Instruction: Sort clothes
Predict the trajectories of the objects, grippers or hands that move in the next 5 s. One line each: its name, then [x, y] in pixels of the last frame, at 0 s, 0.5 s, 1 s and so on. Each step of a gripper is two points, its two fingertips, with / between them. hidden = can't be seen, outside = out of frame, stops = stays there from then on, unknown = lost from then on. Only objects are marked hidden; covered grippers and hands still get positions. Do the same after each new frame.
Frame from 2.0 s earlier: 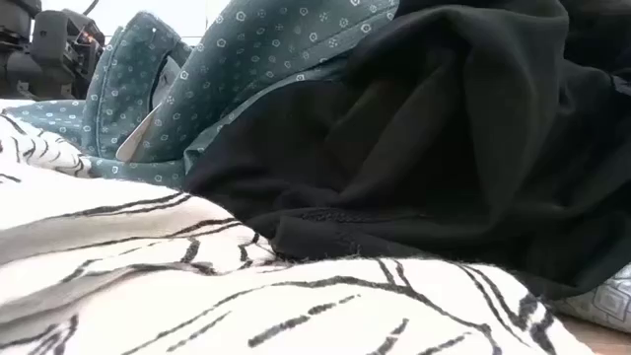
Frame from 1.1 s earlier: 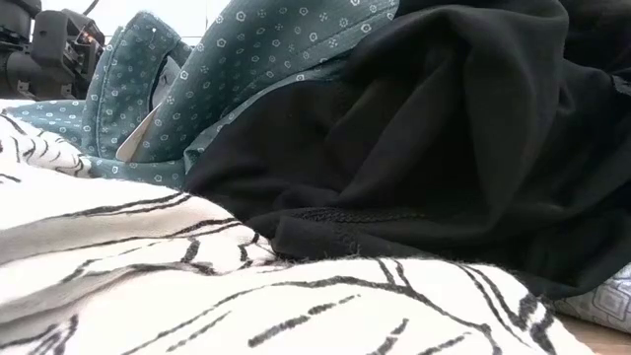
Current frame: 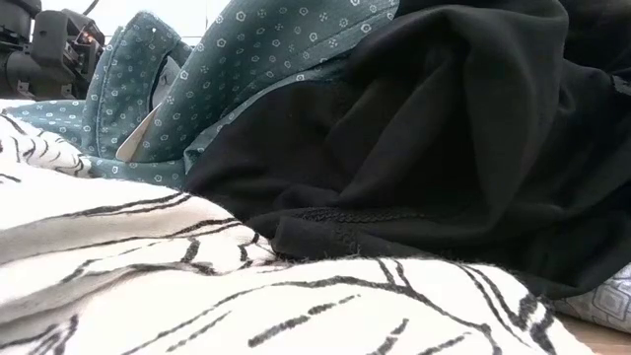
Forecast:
robot's right gripper: [512, 179]/[494, 188] [512, 179]/[494, 188] [512, 179]/[494, 188] [512, 179]/[494, 188] [512, 179]/[494, 188] [511, 178]/[494, 187] [500, 153]/[483, 165] [482, 88]/[466, 108] outside outside outside/[348, 7]

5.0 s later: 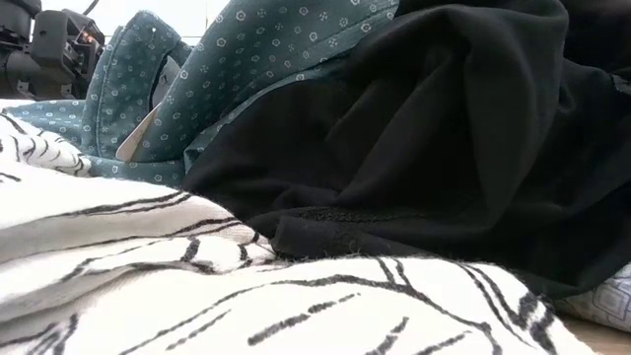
teal patterned shirt: [225, 97] [225, 97] [225, 97] [228, 97] [244, 89] [293, 51] [380, 20] hidden hidden hidden hidden
robot's right gripper: outside/[351, 1] [335, 90]/[326, 102] [327, 186]/[318, 185] [335, 86]/[335, 86] outside outside outside outside [405, 44]/[406, 44] [417, 48]/[424, 54] [478, 6]/[486, 19]

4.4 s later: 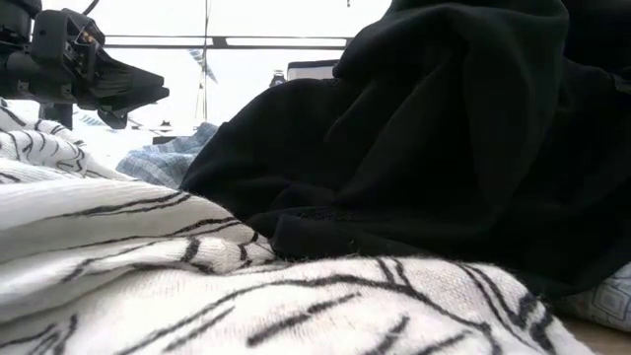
robot's left gripper: [168, 93]/[163, 83] [168, 93]/[163, 83] [168, 93]/[163, 83] [168, 93]/[163, 83] [168, 93]/[163, 83] [168, 93]/[163, 83] [168, 93]/[163, 83] [168, 93]/[163, 83] [168, 93]/[163, 83] [168, 93]/[163, 83] [169, 75]/[164, 63]
robot's right gripper: [415, 54]/[421, 58] [464, 9]/[473, 22] [516, 56]/[524, 66] [459, 149]/[467, 155] [411, 52]/[411, 52] outside [387, 57]/[388, 58] [399, 50]/[407, 60] [430, 31]/[437, 45] [481, 8]/[484, 28] [523, 72]/[524, 94]

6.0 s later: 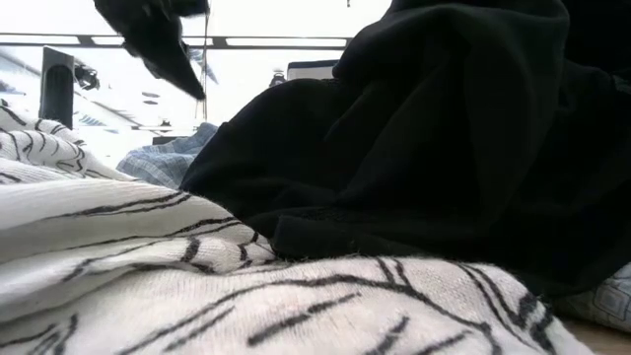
blue plaid garment: [191, 165] [191, 162] [192, 125] [207, 79] [274, 76] [304, 88] [306, 99] stops
robot's left gripper: [204, 103]/[201, 98] [194, 181]/[194, 180] [214, 34]/[214, 34] outside outside outside [341, 70]/[343, 67] [310, 43]/[316, 33] outside [232, 77]/[240, 67] [244, 164]/[252, 154]
robot's right gripper: [477, 125]/[477, 147] [471, 110]/[470, 134] [471, 109]/[469, 132] [471, 109]/[469, 132] [471, 109]/[468, 131] [474, 109]/[470, 132] [475, 109]/[472, 132] [476, 125]/[474, 146] stops

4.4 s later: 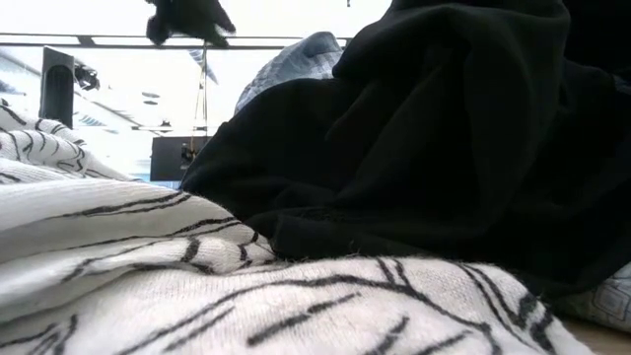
blue plaid garment: [306, 104] [306, 104] [314, 88] [321, 72] [329, 56] hidden hidden hidden hidden hidden hidden
robot's left gripper: [228, 51]/[235, 39] [242, 147]/[250, 136] [275, 192]/[284, 191] [333, 62]/[333, 62] outside [346, 11]/[346, 11] [316, 34]/[321, 32] outside [201, 21]/[200, 13] [190, 88]/[188, 80] [186, 98]/[183, 89]
robot's right gripper: [478, 122]/[475, 144] [477, 122]/[474, 144] [477, 121]/[474, 143] [477, 121]/[474, 143] [472, 120]/[470, 141] [472, 120]/[470, 141] [473, 122]/[471, 143] [476, 120]/[473, 142] [467, 96]/[464, 121] [412, 85]/[412, 93] [357, 25]/[358, 25]

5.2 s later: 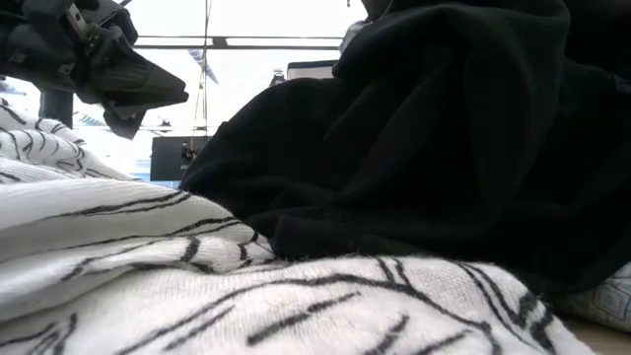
black garment with logo waistband: [436, 163] [436, 163] [436, 163] [436, 163] [436, 163] [442, 167] [447, 172] stops
plain black garment: [562, 59] [562, 59] [562, 59] [562, 59] [562, 59] [459, 54] [357, 49] [347, 21] [400, 32] hidden hidden
robot's right gripper: [363, 28]/[363, 28] [396, 41]/[398, 43] outside outside [515, 12]/[494, 52] [383, 5]/[383, 5] outside outside [395, 1]/[395, 1] [385, 133]/[390, 135] [380, 161]/[396, 166]

